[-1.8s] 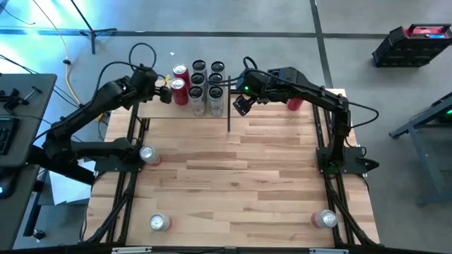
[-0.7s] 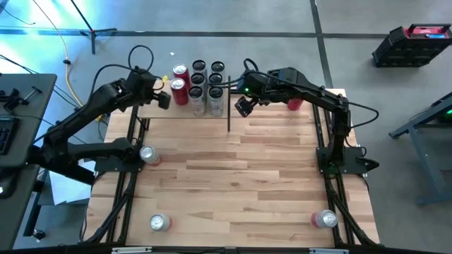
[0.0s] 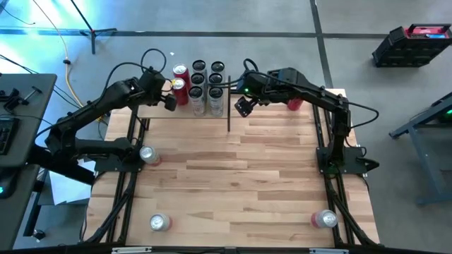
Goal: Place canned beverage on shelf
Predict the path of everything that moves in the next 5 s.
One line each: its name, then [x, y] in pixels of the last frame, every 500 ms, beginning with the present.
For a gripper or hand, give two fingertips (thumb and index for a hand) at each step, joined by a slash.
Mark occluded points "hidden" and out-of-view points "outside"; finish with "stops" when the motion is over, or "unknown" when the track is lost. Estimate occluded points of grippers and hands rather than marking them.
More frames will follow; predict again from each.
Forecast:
human hand: outside outside outside outside [297, 249]/[278, 232] [285, 250]/[271, 239] outside outside outside outside outside
robot's left gripper: [159, 94]/[172, 99] [159, 91]/[172, 96] [158, 96]/[170, 103] [159, 101]/[170, 109] [156, 97]/[168, 105] [157, 104]/[168, 113] [155, 103]/[166, 112] [157, 99]/[168, 109] [163, 98]/[173, 107] [164, 97]/[174, 103] [163, 100]/[171, 108]
robot's right gripper: [243, 102]/[257, 91] [243, 102]/[257, 91] [254, 87]/[269, 80] [276, 63]/[293, 61] [281, 61]/[297, 64] [268, 70]/[284, 72] [270, 75]/[286, 75] [286, 96]/[301, 102] [295, 89]/[309, 95] [292, 91]/[306, 96] [289, 99]/[301, 104]

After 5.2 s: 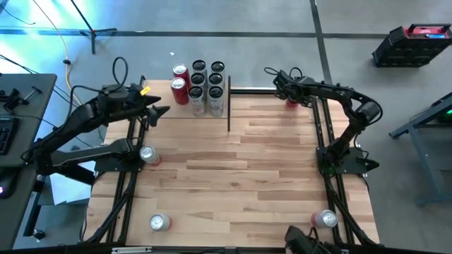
red can: [294, 97] [291, 97] [278, 100] hidden [236, 143] hidden hidden hidden hidden hidden [214, 165]
robot's left gripper: [161, 99]/[170, 107] [163, 94]/[172, 102] [158, 96]/[165, 107] [159, 105]/[164, 117] [165, 127]/[161, 136] [177, 151]/[173, 163] [178, 161]/[177, 174] [182, 165]/[184, 179] [179, 160]/[181, 175] [185, 142]/[189, 158] [194, 148]/[198, 163]
robot's right gripper: [288, 96]/[301, 101] [286, 92]/[299, 96] [273, 96]/[286, 96] [245, 120]/[259, 117] [223, 156]/[235, 150] [213, 166]/[225, 159] [214, 166]/[224, 156] [209, 164]/[220, 155] [207, 168]/[219, 156] [208, 159]/[221, 147] [226, 117]/[241, 104]

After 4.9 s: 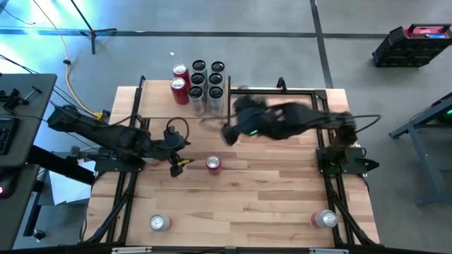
red can: [214, 165] [214, 165] [214, 165] [215, 165] [216, 165] [219, 164] [219, 163] [218, 163] [218, 163] [213, 164] [184, 154]
robot's left gripper: [191, 144]/[194, 160] [203, 153]/[208, 166] [210, 159]/[217, 172] [208, 149]/[216, 163] [212, 155]/[220, 168] [215, 155]/[223, 168] [216, 156]/[224, 168] [216, 157]/[224, 170] [217, 156]/[225, 170] [212, 159]/[218, 171] [187, 151]/[189, 166]
robot's right gripper: [218, 124]/[233, 111] [251, 120]/[266, 105] [264, 140]/[277, 123] [265, 150]/[280, 137] [265, 151]/[280, 140] [265, 152]/[280, 140] [262, 153]/[277, 142] [262, 153]/[277, 142] [262, 152]/[277, 141] [262, 151]/[277, 139] [257, 155]/[271, 141]

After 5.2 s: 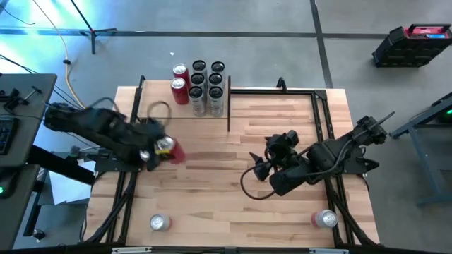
red can: [172, 150] [164, 131] [169, 124] [175, 114] [176, 109] [175, 106] stops
robot's left gripper: [174, 142]/[175, 156] [162, 123]/[164, 138] [171, 118]/[170, 132] [177, 106]/[177, 120] [173, 97]/[176, 110] [174, 96]/[178, 107] [175, 98]/[179, 109] [176, 97]/[180, 108] [176, 97]/[182, 110] [174, 95]/[181, 108] [173, 94]/[180, 107]
robot's right gripper: [251, 153]/[265, 139] [235, 129]/[251, 120] [214, 119]/[230, 111] [215, 114]/[231, 104] [213, 110]/[228, 99] [212, 110]/[227, 99] [211, 112]/[226, 100] stops

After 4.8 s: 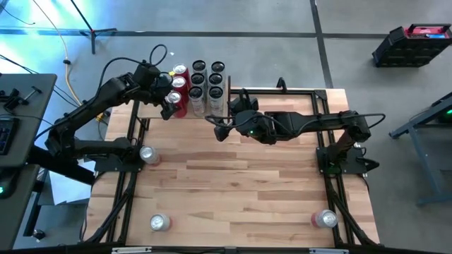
robot's left gripper: [174, 95]/[181, 108] [172, 93]/[179, 106] [159, 94]/[167, 108] [165, 98]/[172, 110] [165, 97]/[172, 109] [164, 98]/[171, 109] [163, 107]/[168, 118] [170, 125]/[169, 135] [168, 164]/[172, 174] [147, 158]/[150, 172] [144, 145]/[148, 161]
robot's right gripper: [212, 113]/[227, 102] [211, 115]/[225, 105] [212, 117]/[227, 106] [212, 117]/[227, 106] [212, 120]/[226, 109] [211, 120]/[226, 110] [224, 121]/[238, 109] [236, 120]/[249, 106] [250, 139]/[259, 122] [245, 150]/[256, 135] [246, 167]/[258, 152]

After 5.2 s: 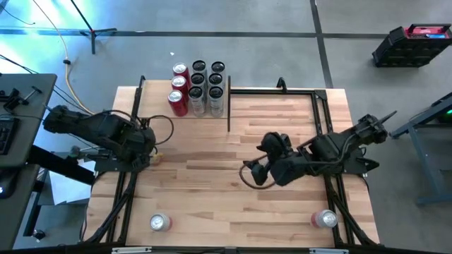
silver can with pink base: [150, 156] [150, 156] [151, 158] [154, 161] [157, 165] [158, 167] [159, 164] [160, 158] [160, 152] [160, 130] [157, 83]
robot's left gripper: [143, 144]/[148, 159] [143, 145]/[149, 159] [145, 149]/[154, 162] [142, 156]/[154, 166] [154, 160]/[160, 171] [156, 159]/[159, 174] [150, 163]/[161, 174] [152, 163]/[165, 170] [148, 154]/[159, 161] [157, 130]/[166, 138] [154, 86]/[163, 95]
robot's right gripper: [244, 162]/[257, 149] [242, 160]/[254, 148] [241, 160]/[254, 148] [240, 168]/[252, 155] [238, 171]/[250, 158] [238, 171]/[250, 158] [237, 170]/[249, 157] [237, 170]/[249, 157] [238, 169]/[248, 154] [255, 143]/[261, 123] [302, 104]/[307, 82]

